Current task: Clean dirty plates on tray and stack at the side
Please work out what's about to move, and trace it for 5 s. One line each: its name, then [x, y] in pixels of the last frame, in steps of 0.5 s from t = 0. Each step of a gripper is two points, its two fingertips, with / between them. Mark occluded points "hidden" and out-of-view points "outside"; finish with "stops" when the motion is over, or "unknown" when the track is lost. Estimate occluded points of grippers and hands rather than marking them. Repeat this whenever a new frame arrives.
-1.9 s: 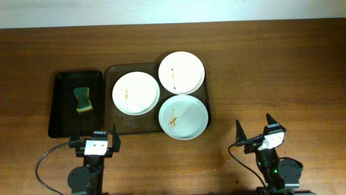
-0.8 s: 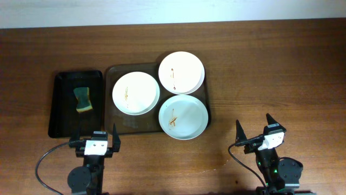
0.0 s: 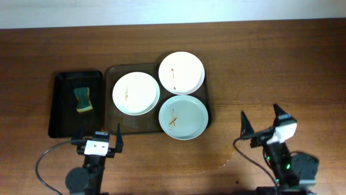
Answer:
green and yellow sponge: [83, 100] [83, 100] [83, 100] [83, 100] [83, 100] [88, 91] [109, 96] [127, 101] [130, 97] [129, 95] [129, 93]
robot's left gripper: [84, 120]/[116, 124] [88, 76]/[116, 81] [55, 93]/[80, 83] [61, 98]/[82, 89] [65, 99]/[84, 91] [81, 98]/[81, 98] [126, 87]/[126, 87] [125, 93]/[125, 93] [133, 89]/[133, 89] [113, 106]/[113, 106] [122, 87]/[122, 87]
robot's right gripper: [242, 111]/[273, 104] [235, 72]/[260, 69] [147, 77]/[168, 73] [148, 90]/[159, 90] [156, 92]/[156, 92] [155, 92]/[155, 92] [155, 93]/[156, 93] [155, 92]/[156, 92] [154, 91]/[154, 91] [153, 90]/[153, 90] [155, 88]/[155, 88]

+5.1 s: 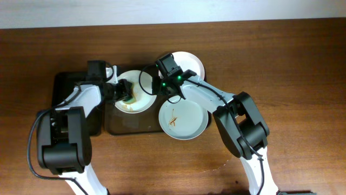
green and yellow sponge: [129, 93] [103, 75] [87, 85] [85, 86] [83, 86] [82, 87] [81, 88] [82, 88] [100, 84] [113, 86] [125, 90]
white plate: [134, 92] [133, 92] [133, 91] [149, 60] [183, 68] [216, 76] [243, 82] stops
pale blue plate: [183, 117] [183, 117] [183, 117] [183, 117] [183, 117] [183, 117] [183, 117] [178, 114] [142, 104] [136, 100] [137, 97]
robot's left gripper: [128, 91]/[128, 91] [99, 72]/[99, 72] [84, 82]/[84, 82] [82, 82]/[82, 82] [82, 82]/[82, 82] [79, 83]/[79, 83] [77, 84]/[77, 84] [77, 84]/[77, 84] [86, 82]/[86, 82] [125, 87]/[125, 87] [127, 99]/[127, 99]
robot's right gripper: [155, 88]/[155, 88] [154, 89]/[156, 89] [156, 87]/[156, 87] [160, 53]/[160, 53] [163, 49]/[163, 49] [275, 72]/[275, 72] [229, 86]/[240, 91] [198, 115]/[199, 115] [151, 97]/[159, 96] [157, 96]/[157, 96] [159, 95]/[159, 95]

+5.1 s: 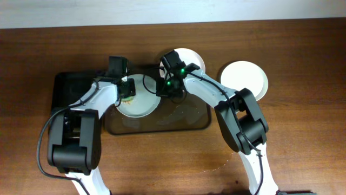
green and yellow sponge: [128, 91] [134, 95] [137, 98] [127, 102] [104, 101] [78, 93] [74, 91] [74, 92] [77, 95] [81, 99] [85, 80]
pale blue plate: [137, 96] [137, 96] [137, 96] [137, 98] [139, 93] [148, 74] [183, 73] [234, 80] [244, 82] stops
pinkish white plate: [182, 69] [182, 69] [182, 69] [182, 69] [182, 69] [182, 69] [182, 69] [182, 69] [171, 78] [158, 89] [157, 89]
robot's left gripper: [124, 89]/[124, 89] [134, 81]/[134, 81] [146, 95]/[146, 95] [142, 94]/[142, 94] [97, 93]/[97, 93] [71, 88]/[71, 88] [71, 88]/[71, 88] [71, 87]/[71, 87] [76, 88]/[76, 88] [79, 96]/[79, 96] [82, 75]/[82, 75]
robot's right gripper: [158, 94]/[159, 94] [158, 94]/[158, 94] [158, 94]/[158, 94] [158, 95]/[158, 95] [158, 96]/[158, 96] [159, 67]/[159, 67] [207, 52]/[207, 52] [259, 82]/[272, 88] [195, 76]/[202, 78] [174, 84]/[183, 85] [175, 82]/[177, 82]

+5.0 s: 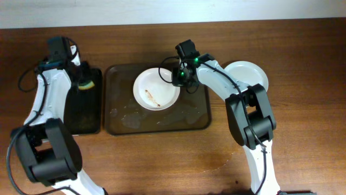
green and yellow sponge: [85, 80] [108, 83] [132, 87] [155, 90] [154, 93] [148, 87] [81, 79] [77, 88] [78, 98] [79, 106] [79, 105]
pinkish white plate: [157, 89] [156, 87] [155, 86] [154, 84] [154, 84] [152, 84] [163, 82] [191, 70] [222, 69] [246, 70] [245, 78]
robot's left gripper: [82, 75]/[82, 75] [141, 78]/[141, 78] [149, 81]/[149, 81] [157, 90]/[157, 90] [156, 91]/[156, 91] [150, 85]/[150, 85] [85, 73]/[85, 73] [75, 78]/[75, 78] [76, 95]/[76, 95] [64, 104]/[88, 96] [78, 75]/[105, 69]
robot's right gripper: [175, 82]/[177, 82] [175, 86]/[175, 86] [174, 85]/[174, 85] [174, 85]/[174, 85] [173, 85]/[174, 85] [172, 85]/[173, 85] [182, 79]/[182, 79] [177, 61]/[177, 61] [262, 50]/[263, 50] [269, 77]/[270, 77] [288, 64]/[322, 77]

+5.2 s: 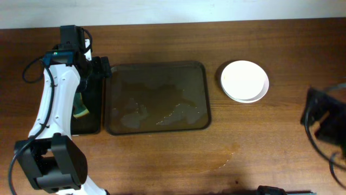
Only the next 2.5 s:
robot's left gripper: [79, 75]/[105, 69] [79, 75]/[106, 69] [79, 75]/[106, 69] [75, 73]/[103, 68] [71, 114]/[102, 110] [78, 124]/[109, 124]
robot's right gripper: [311, 90]/outside [286, 84]/[322, 91] [250, 116]/[277, 118] stops

